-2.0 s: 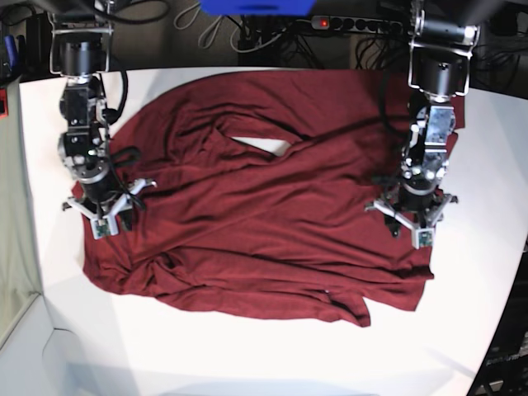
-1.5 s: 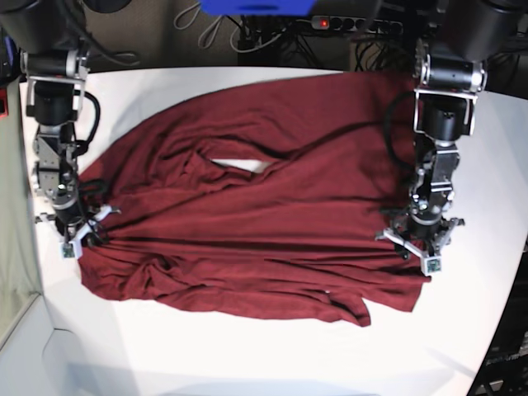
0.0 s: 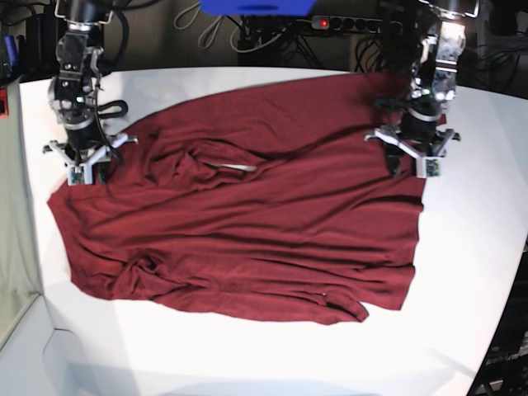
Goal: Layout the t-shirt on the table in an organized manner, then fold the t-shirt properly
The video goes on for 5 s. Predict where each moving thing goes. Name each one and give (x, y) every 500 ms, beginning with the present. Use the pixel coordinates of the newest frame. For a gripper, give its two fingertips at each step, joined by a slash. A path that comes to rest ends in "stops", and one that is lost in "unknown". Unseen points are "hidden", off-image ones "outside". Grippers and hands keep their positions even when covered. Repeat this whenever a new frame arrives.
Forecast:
dark red long-sleeved shirt: (257, 200) (254, 198) (252, 193) (252, 192) (253, 189) stops
robot's left gripper: (410, 173)/(391, 173) (421, 170)/(402, 171) (422, 162)/(403, 163) (436, 160)/(418, 162) (445, 163)/(427, 166) (446, 176)/(428, 179) (462, 138)/(434, 146) (458, 81)/(431, 88) (451, 95)/(424, 102) (445, 93)/(430, 97) (442, 97)/(440, 97)
robot's right gripper: (105, 186)/(96, 187) (81, 153)/(72, 153) (87, 137)/(78, 137) (89, 132)/(79, 132) (92, 127)/(85, 127) (90, 137)/(80, 137) (90, 136)/(72, 135) stops

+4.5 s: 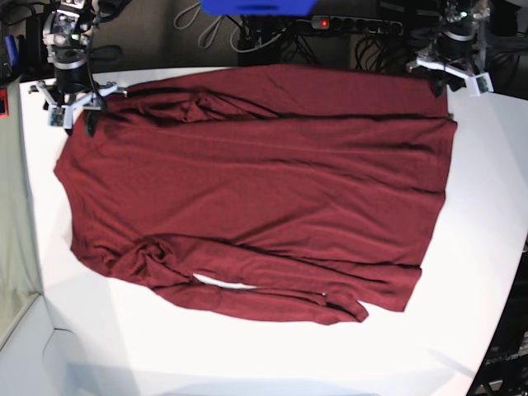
dark red long-sleeved shirt: (254, 187) (257, 186) (257, 186) (257, 186) (257, 186) (256, 190) (256, 198) (256, 203) (255, 207) (255, 211) (256, 215)
robot's left gripper: (445, 93)/(430, 97) (442, 97)/(440, 97) (440, 99)/(438, 100) (439, 100)/(437, 100) (439, 100)/(437, 100) (438, 101)/(436, 101) (439, 132)/(438, 133) (439, 136)/(437, 136) (461, 178)/(460, 178) (455, 194)/(454, 195) (454, 179)/(452, 180)
robot's right gripper: (92, 136)/(73, 135) (92, 135)/(74, 134) (116, 124)/(97, 123) (148, 101)/(121, 101) (153, 95)/(125, 96) (140, 96)/(136, 96) (130, 114)/(128, 114) (131, 115)/(128, 115) (127, 133)/(125, 133) (126, 152)/(123, 152) (125, 158)/(123, 159)

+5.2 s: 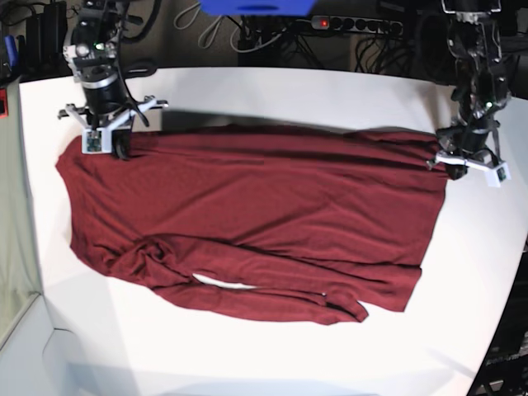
robot's left gripper: (454, 180)/(453, 181) (452, 166)/(445, 171) (459, 170)/(441, 182) (479, 155)/(447, 179) (453, 155)/(418, 174) (446, 159)/(430, 167) (444, 163)/(432, 169) (437, 166)/(436, 167) stops
robot's right gripper: (125, 157)/(123, 157) (126, 158)/(123, 158) (129, 155)/(126, 155) (128, 153)/(126, 153) (129, 153)/(127, 153) (129, 154)/(127, 154) (133, 155)/(125, 155) (131, 184)/(123, 185) (127, 183)/(101, 186) (152, 154)/(124, 158) (152, 154)/(125, 157)

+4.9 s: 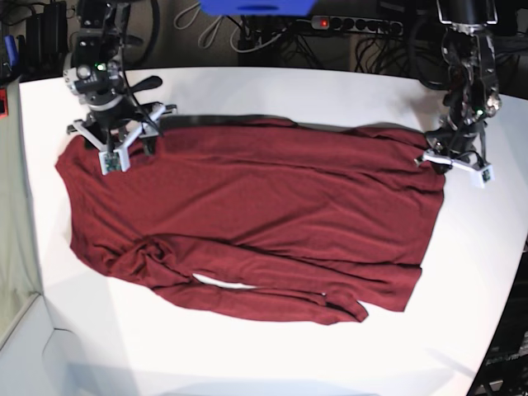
robot's left gripper: (436, 170)/(435, 171) (436, 170)/(434, 171) (436, 170)/(434, 171) (436, 170)/(434, 171) (434, 177)/(433, 177) (438, 178)/(436, 179) (438, 180)/(436, 181) (458, 185)/(456, 186) stops
robot's right gripper: (152, 154)/(124, 158) (152, 155)/(130, 158) (140, 181)/(139, 182) (139, 195)/(128, 197) (158, 162)/(132, 167) (181, 150)/(155, 156) (168, 150)/(167, 150) (156, 141)/(155, 141) (209, 132)/(183, 140) (225, 141)/(190, 149) (226, 139)/(197, 146)

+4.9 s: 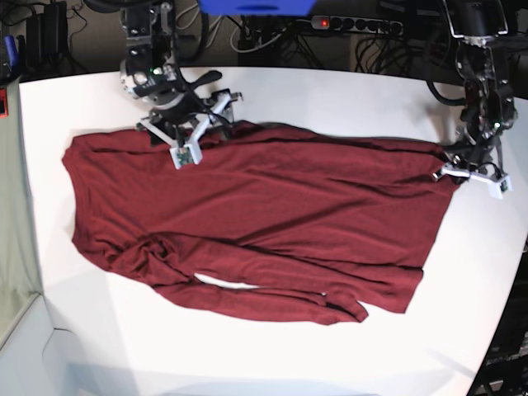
dark red long-sleeved shirt: (258, 217) (258, 214) (256, 214) (252, 222) (245, 232) (241, 235) (237, 239) stops
robot's left gripper: (456, 184)/(455, 185) (456, 185)/(455, 186) (458, 193)/(456, 194) (461, 215)/(460, 216) (462, 233)/(460, 234) (447, 257)/(445, 258) (442, 279)/(441, 280) (437, 266)/(435, 268) (454, 260)/(426, 279) (456, 250)/(425, 266) (437, 225)/(405, 239)
robot's right gripper: (228, 139)/(194, 147) (210, 132)/(207, 132) (201, 135)/(198, 136) (196, 147)/(193, 148) (188, 179)/(184, 180) (188, 191)/(185, 192) (177, 205)/(174, 207) (183, 196)/(180, 197) (181, 190)/(168, 199) (154, 178)/(141, 186) (133, 156)/(119, 163)

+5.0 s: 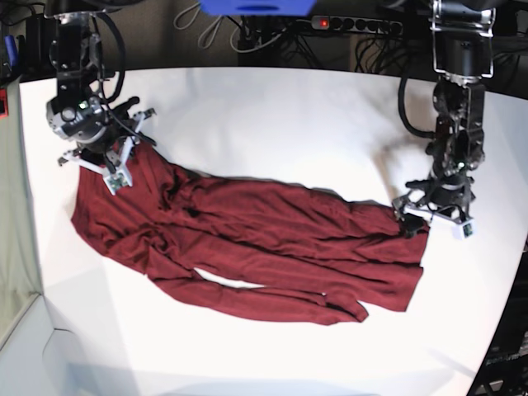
dark red long-sleeved shirt: (236, 238) (239, 237) (243, 236) (246, 236) (252, 236) (258, 236) (263, 237) stops
robot's left gripper: (437, 225)/(405, 239) (427, 231)/(395, 244) (418, 236)/(405, 241) (432, 235)/(429, 236) (438, 234)/(435, 235) (444, 233)/(442, 234) (448, 240)/(446, 241) (448, 243)/(446, 244) (453, 231)/(440, 236) (481, 237)/(468, 245) (426, 237)/(410, 239)
robot's right gripper: (133, 156)/(119, 163) (134, 151)/(120, 158) (137, 144)/(123, 151) (147, 134)/(122, 147) (156, 132)/(129, 145) (144, 146)/(142, 147) (124, 173)/(122, 174) (117, 179)/(115, 179) (118, 179)/(115, 180) (124, 175)/(108, 183) (129, 175)/(112, 183)

